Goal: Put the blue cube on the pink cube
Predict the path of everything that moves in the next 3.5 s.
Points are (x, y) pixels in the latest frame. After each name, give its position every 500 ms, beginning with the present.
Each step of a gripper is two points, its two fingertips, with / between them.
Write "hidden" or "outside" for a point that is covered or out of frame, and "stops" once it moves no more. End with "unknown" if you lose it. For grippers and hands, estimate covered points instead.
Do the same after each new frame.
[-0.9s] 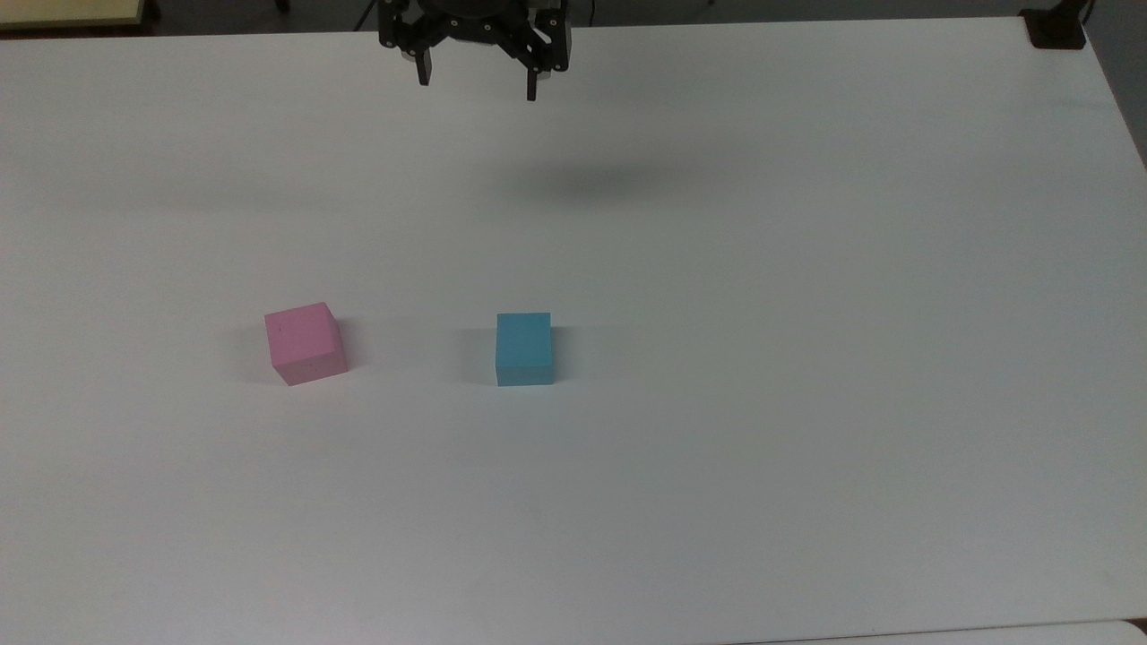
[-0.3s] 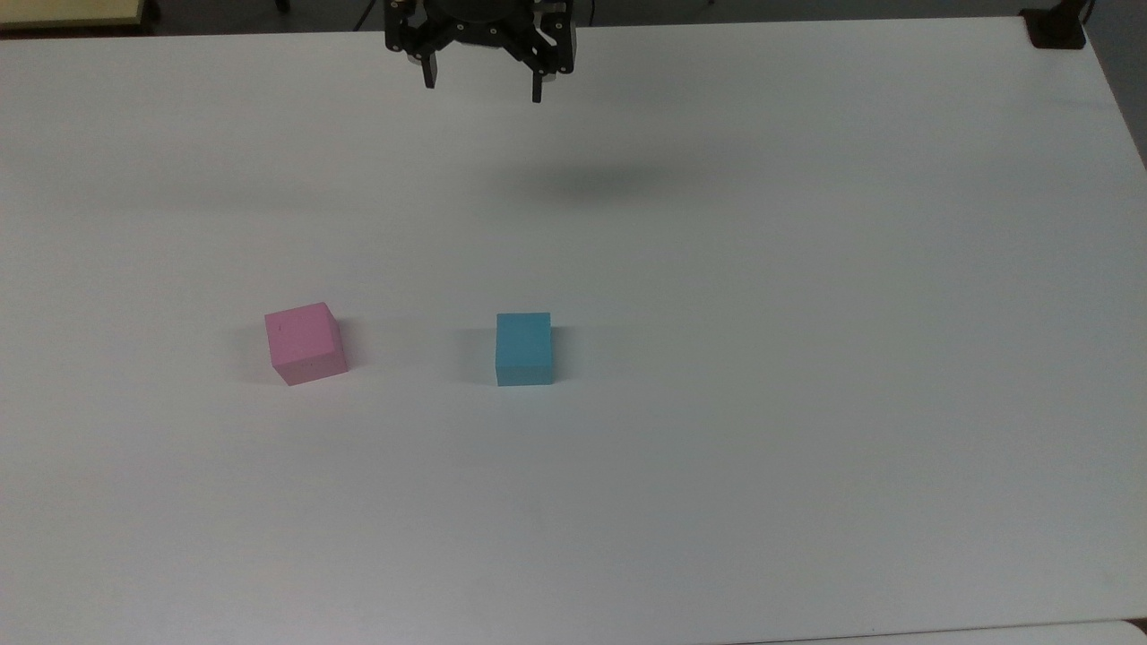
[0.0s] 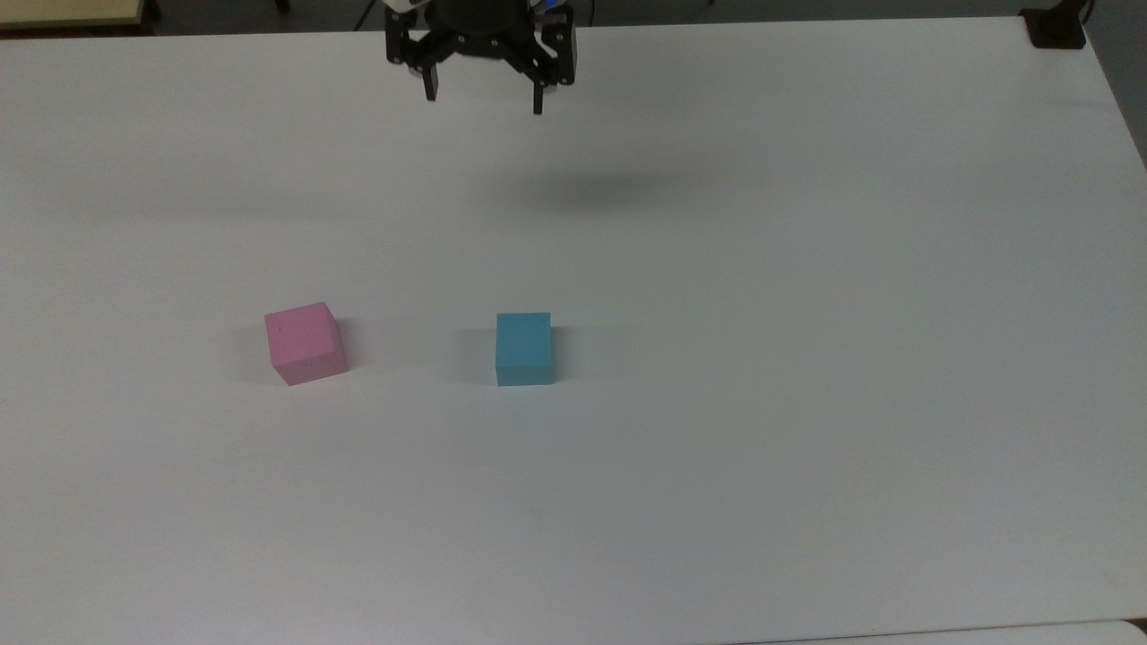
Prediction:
blue cube: (525, 349) (525, 349) (525, 349) (526, 349) (465, 337) (348, 319) (291, 316) (278, 321)
gripper: (437, 99)/(534, 110) (479, 225)/(569, 229) (490, 304)/(571, 307) (492, 339)/(567, 342) (461, 341)/(512, 345) (319, 315)/(372, 315) (264, 314)/(317, 315) (234, 311)/(323, 314)

